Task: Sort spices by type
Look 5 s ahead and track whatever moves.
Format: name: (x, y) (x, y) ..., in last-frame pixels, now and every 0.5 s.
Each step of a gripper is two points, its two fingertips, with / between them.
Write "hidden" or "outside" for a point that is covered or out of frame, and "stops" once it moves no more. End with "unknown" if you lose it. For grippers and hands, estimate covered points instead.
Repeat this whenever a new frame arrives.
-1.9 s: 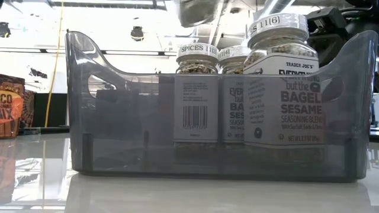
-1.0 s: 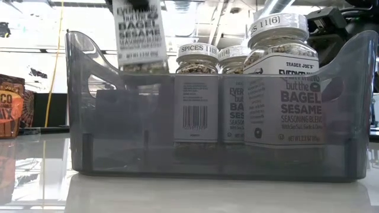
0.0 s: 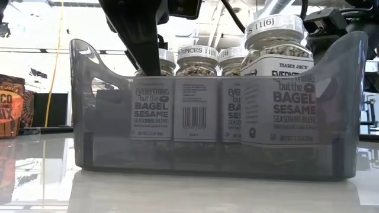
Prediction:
orange taco seasoning packet: hidden hidden hidden hidden hidden hidden hidden (69, 22) (128, 22) (190, 35) hidden
robot's left gripper: (162, 96)/(158, 82) (157, 58)/(159, 34) (46, 25)/(61, 9) outside outside outside outside outside (124, 9)/(124, 9) (194, 16)/(194, 16) (200, 69)/(200, 69)
robot's right gripper: (305, 91)/(323, 111) (305, 91)/(323, 111) (306, 92)/(322, 111) (307, 92)/(322, 111) (307, 92)/(322, 111) (307, 92)/(322, 111) (307, 92)/(322, 111) (307, 91)/(322, 111) (306, 92)/(322, 111) (302, 93)/(318, 111) (307, 99)/(324, 115)

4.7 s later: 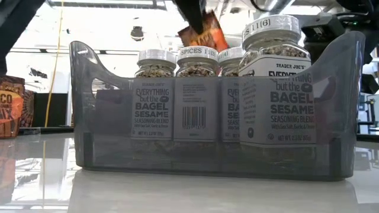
robot's left gripper: (201, 33)/(201, 33) (199, 88)/(199, 88) (208, 91)/(208, 91) (212, 91)/(212, 91) (212, 74)/(212, 73) (215, 27)/(216, 23) (218, 48)/(219, 45) (174, 68)/(174, 66) (144, 44)/(144, 40) (123, 48)/(123, 44) (118, 42)/(117, 38)
robot's right gripper: (304, 95)/(320, 113) (309, 101)/(325, 116) (308, 100)/(325, 116) (308, 100)/(325, 116) (308, 100)/(325, 116) (308, 100)/(324, 116) (308, 102)/(325, 117) (303, 100)/(320, 115) (294, 97)/(316, 116) (280, 89)/(305, 111) (290, 65)/(317, 73)

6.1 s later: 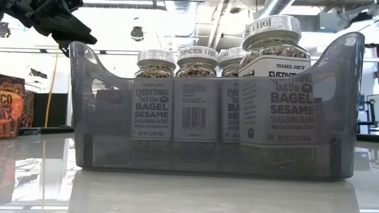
red spice container: hidden hidden hidden hidden (296, 18) (223, 45) hidden hidden hidden hidden hidden
robot's left gripper: (96, 40)/(92, 34) (95, 40)/(91, 33) (95, 39)/(91, 32) (97, 35)/(93, 28) (98, 36)/(94, 29) (108, 40)/(106, 35) (109, 43)/(108, 37) (110, 43)/(108, 37) (110, 41)/(109, 34) (110, 41)/(109, 35) (108, 45)/(107, 39)
robot's right gripper: outside outside outside outside (286, 25)/(294, 36) (212, 37)/(218, 42) (210, 84)/(211, 83) (212, 109)/(211, 107) (211, 121)/(211, 118) (207, 104)/(209, 103) (229, 81)/(236, 83)

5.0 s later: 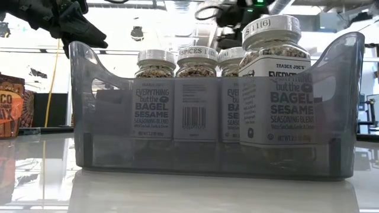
robot's left gripper: (108, 45)/(107, 39) (108, 45)/(107, 40) (108, 45)/(107, 40) (108, 46)/(107, 40) (109, 47)/(108, 41) (110, 45)/(108, 40) (105, 38)/(101, 33) stops
robot's right gripper: (229, 81)/(236, 83) (283, 83)/(298, 82) (292, 98)/(304, 96) (292, 113)/(297, 111) (301, 126)/(303, 124) (285, 113)/(289, 112) (302, 76)/(317, 80) outside outside outside outside

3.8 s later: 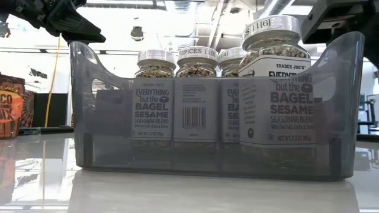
bagel seasoning jar: hidden hidden hidden hidden hidden hidden hidden hidden (340, 34) hidden (170, 12)
robot's left gripper: (105, 39)/(102, 33) (105, 39)/(102, 33) (105, 39)/(102, 33) (105, 40)/(102, 34) (105, 40)/(101, 34) (104, 41)/(101, 35) (101, 46)/(99, 41) (102, 46)/(99, 40) (102, 46)/(99, 40) (101, 46)/(99, 40) (100, 49)/(98, 43)
robot's right gripper: outside outside outside outside outside/(372, 92) outside outside outside outside/(312, 19) outside outside/(178, 23)

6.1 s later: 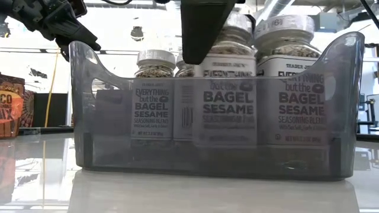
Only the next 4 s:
bagel seasoning jar marked 11(6): (289, 93) (292, 93) (293, 93) (293, 93) (293, 93) (293, 93) (293, 93) (290, 94) (277, 94)
bagel seasoning jar: (226, 89) (229, 93) (230, 93) (230, 93) (230, 93) (230, 93) (230, 93) (228, 94) (217, 94)
robot's left gripper: (101, 48)/(98, 42) (101, 48)/(98, 42) (100, 48)/(98, 41) (104, 43)/(103, 36) (139, 48)/(140, 42) (126, 46)/(129, 41) (116, 49)/(119, 45) (114, 49)/(116, 44) (109, 40)/(111, 35)
robot's right gripper: (195, 83)/(216, 104) (186, 28)/(212, 70) outside/(255, 4) (364, 1)/(349, 17) outside (359, 55)/(343, 86) (371, 66)/(344, 82) (329, 55)/(328, 56) (303, 59)/(302, 60)

